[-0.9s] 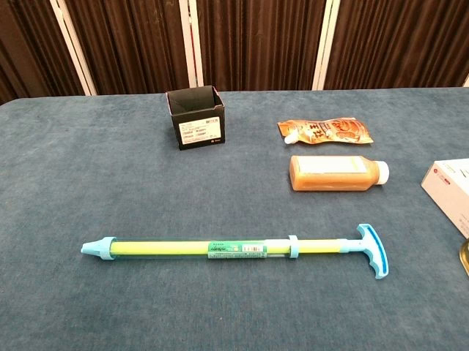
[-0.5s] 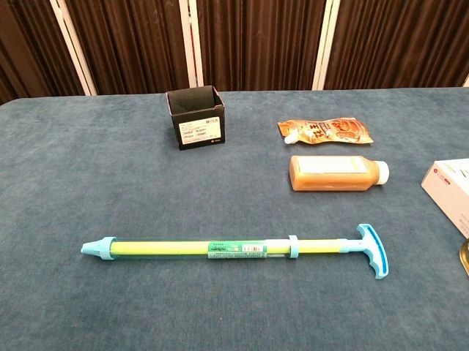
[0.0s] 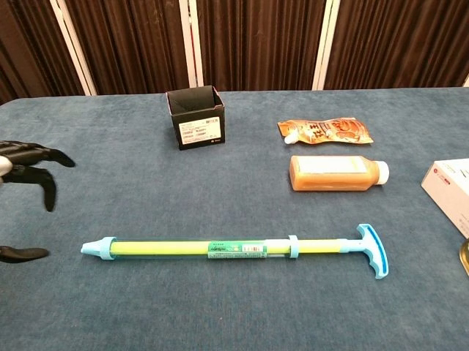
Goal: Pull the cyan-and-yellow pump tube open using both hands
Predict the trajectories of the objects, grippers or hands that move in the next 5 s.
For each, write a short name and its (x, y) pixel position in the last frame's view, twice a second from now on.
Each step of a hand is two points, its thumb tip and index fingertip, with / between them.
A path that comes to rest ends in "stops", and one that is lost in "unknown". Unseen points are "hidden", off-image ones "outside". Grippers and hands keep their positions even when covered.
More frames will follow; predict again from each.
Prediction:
cyan-and-yellow pump tube: (234, 249) (234, 249) (235, 248) (232, 232) (234, 225) (242, 224) (271, 223) (300, 212) (317, 201) (309, 184) (294, 166)
left robot hand: (48, 253)/(50, 211) (92, 253)/(90, 220) (122, 255)/(118, 229) (132, 256)/(124, 235) (145, 254)/(132, 234) (152, 254)/(139, 233) (166, 249)/(150, 226) (183, 242)/(166, 217) (188, 230)/(172, 203) (167, 213)/(152, 186) (135, 196)/(122, 171)
right robot hand: outside outside outside outside outside (468, 241)/(439, 139) (446, 249)/(410, 144) (435, 252)/(397, 148) (425, 241)/(400, 175) (436, 211)/(446, 166) (451, 196)/(463, 157)

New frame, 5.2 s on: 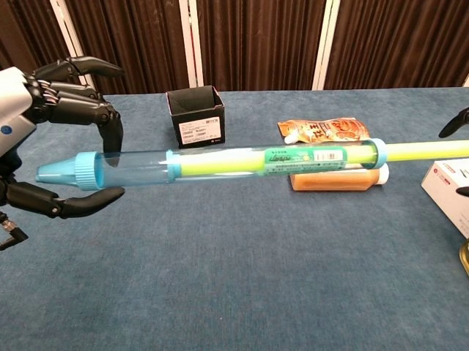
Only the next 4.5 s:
cyan-and-yellow pump tube: (289, 159) (278, 137) (268, 122) (261, 120) (267, 109) (275, 144) (281, 220) (242, 242) (238, 233) (235, 237)
left robot hand: (125, 191)/(112, 165) (94, 175)/(84, 152) (81, 176)/(70, 151) (62, 185)/(54, 158) (49, 174)/(43, 162) (82, 198)/(110, 143) (89, 234)/(121, 167) (43, 202)/(68, 126) (3, 182)/(27, 105) outside
right robot hand: (457, 191)/(468, 154) (468, 156)/(468, 119) outside outside outside outside (463, 170)/(456, 129) (468, 168)/(451, 139) (460, 137)/(443, 70) outside

